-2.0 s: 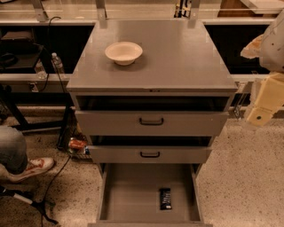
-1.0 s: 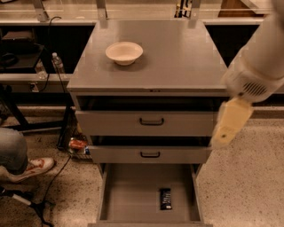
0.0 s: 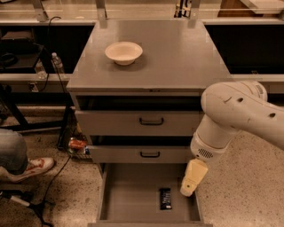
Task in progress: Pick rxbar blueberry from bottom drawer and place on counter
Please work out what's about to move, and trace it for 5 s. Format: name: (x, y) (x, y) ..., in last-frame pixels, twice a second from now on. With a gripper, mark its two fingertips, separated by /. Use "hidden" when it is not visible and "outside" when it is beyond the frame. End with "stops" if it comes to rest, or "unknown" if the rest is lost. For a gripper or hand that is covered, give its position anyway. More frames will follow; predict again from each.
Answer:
robot gripper: (185, 194)/(193, 149) (174, 192)/(186, 153) (163, 190)/(180, 157) (149, 190)/(169, 164) (143, 189)/(163, 168) (144, 186)/(164, 169) (147, 184)/(165, 172) (146, 189)/(166, 178) (146, 193)/(166, 183) (144, 197)/(166, 188) (140, 200)/(166, 192)

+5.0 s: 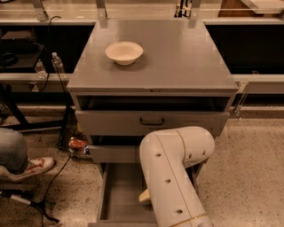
dark blue rxbar blueberry bar: hidden hidden hidden hidden hidden (159, 201) (154, 190) (160, 184) (161, 180) (169, 176) (174, 178)
robot gripper: (140, 200)/(166, 192) (141, 200)/(167, 194) (143, 200)/(168, 196) (149, 200)/(166, 196) (156, 200)/(163, 197) (153, 197)/(161, 195) (150, 185)/(156, 182) (156, 179)/(161, 176) (157, 175)/(162, 172) (165, 170)/(169, 167) (170, 173)/(174, 169)

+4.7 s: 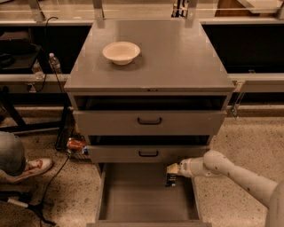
dark blue rxbar blueberry bar: (171, 176) (175, 179) (181, 173) (188, 162) (195, 152) (199, 145) (203, 139) (211, 127) (220, 107) (219, 95) (219, 84)
robot gripper: (167, 171)/(171, 168) (171, 174)/(175, 170) (177, 168)/(181, 164) (184, 157)/(188, 155) (191, 149)/(197, 146) (194, 143)/(202, 139) (199, 137)/(208, 133) (206, 125)/(217, 121) (215, 107)/(227, 101) (212, 95)/(225, 88) (213, 84)/(225, 77)

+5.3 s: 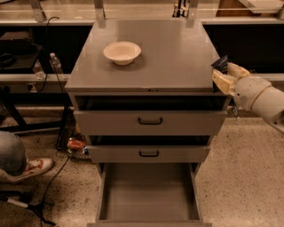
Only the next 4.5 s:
dark blue rxbar blueberry bar: (220, 74) (214, 53) (204, 46) (196, 44) (190, 46) (185, 48) (182, 50) (178, 54) (176, 63) (176, 65)
robot gripper: (213, 74)/(225, 67) (209, 53)/(221, 45) (199, 46)/(209, 37) (190, 46)/(200, 35) (185, 48)/(193, 36) (179, 51)/(186, 37) (175, 54)/(182, 39) (173, 56)/(177, 41) (171, 62)/(174, 45) (175, 69)/(182, 32)

